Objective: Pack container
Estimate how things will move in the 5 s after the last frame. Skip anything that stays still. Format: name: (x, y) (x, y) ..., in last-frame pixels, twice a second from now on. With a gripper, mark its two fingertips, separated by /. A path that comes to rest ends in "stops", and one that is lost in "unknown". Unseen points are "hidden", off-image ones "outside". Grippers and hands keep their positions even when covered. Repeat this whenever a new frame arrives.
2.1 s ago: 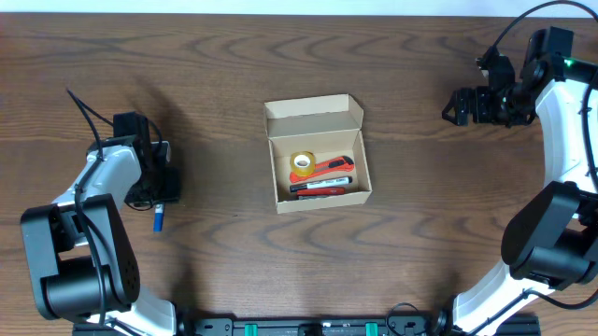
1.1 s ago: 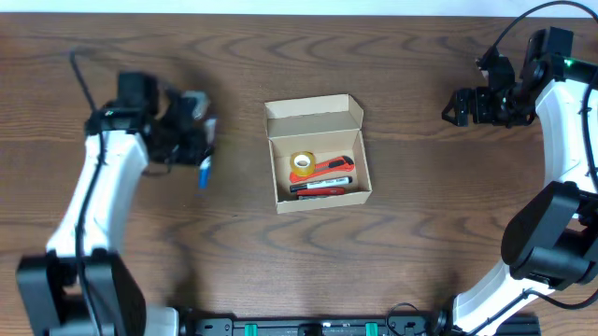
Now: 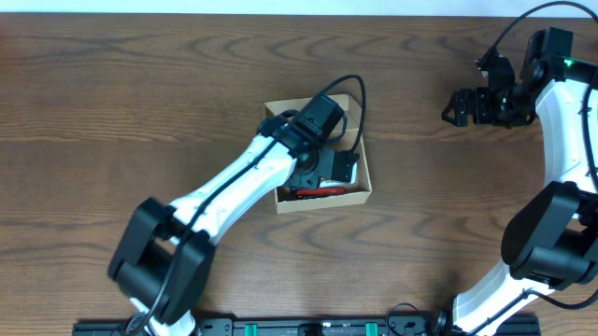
robot's left gripper: (318, 172)/(317, 173) (316, 172)/(313, 189) (318, 128)/(323, 169) (240, 101)/(275, 133) (202, 120)/(229, 124) (238, 139)/(247, 134) (243, 137)/(244, 137) (242, 132)/(243, 132) (247, 144)/(247, 144) (263, 142)/(264, 141) (271, 137)/(271, 137)
robot's right gripper: (446, 115)/(486, 115) (446, 115)/(486, 115) (446, 115)/(486, 115) (442, 111)/(466, 112) (406, 112)/(406, 112) (381, 128)/(381, 128) (371, 127)/(371, 127) (368, 128)/(368, 128) (363, 133)/(363, 133) (350, 126)/(350, 126) (347, 125)/(347, 125)

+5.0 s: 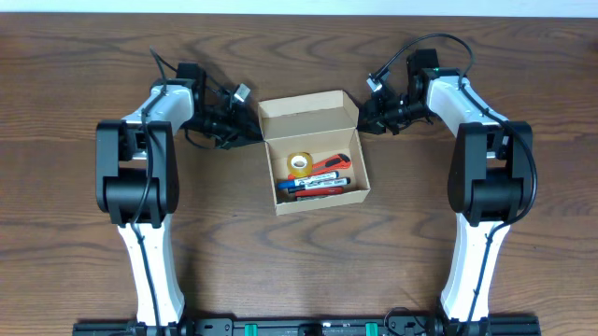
cardboard box with hinged lid: (314, 152) (317, 154) (320, 156) (322, 159) (324, 172) (325, 177) stops
robot's left gripper: (271, 137)/(271, 137) (280, 134)/(280, 134) (280, 135)/(280, 135) (282, 128)/(282, 128) (280, 149)/(280, 148) (263, 158)/(264, 158) (227, 155)/(229, 155) (206, 163)/(207, 163) (201, 181)/(203, 181) (201, 180)/(203, 181) (187, 171)/(217, 180)
robot's right gripper: (347, 125)/(347, 125) (345, 122)/(345, 122) (342, 120)/(342, 120) (341, 126)/(341, 126) (353, 144)/(353, 144) (383, 153)/(383, 153) (397, 118)/(397, 118) (329, 145)/(329, 145) (328, 181)/(328, 181) (327, 193)/(327, 193) (321, 178)/(343, 173)

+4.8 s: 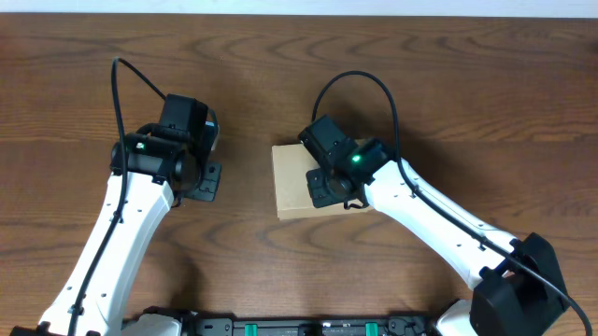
robot's left gripper: (198, 179)/(205, 182) (164, 148)/(212, 160) (132, 124)/(184, 131) (127, 172)/(183, 178) (105, 206)/(167, 207) stops
robot's right gripper: (326, 190)/(327, 190) (352, 122)/(398, 122) (449, 101)/(496, 115) (462, 147)/(514, 165) (436, 199)/(487, 209) (433, 204)/(482, 217) (433, 203)/(481, 217) (456, 164)/(511, 175) (429, 177)/(483, 178) (417, 189)/(470, 182) (408, 195)/(459, 186)

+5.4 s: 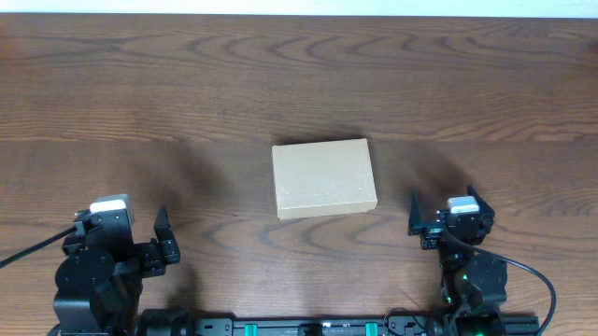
robot's left gripper: (102, 209)/(163, 207) (102, 209)/(163, 207) (102, 209)/(163, 207) (102, 209)/(163, 207) (123, 207)/(178, 206) (139, 193)/(190, 193) (141, 191)/(191, 191) stops
robot's right gripper: (416, 192)/(467, 186) (427, 187)/(480, 189) stops

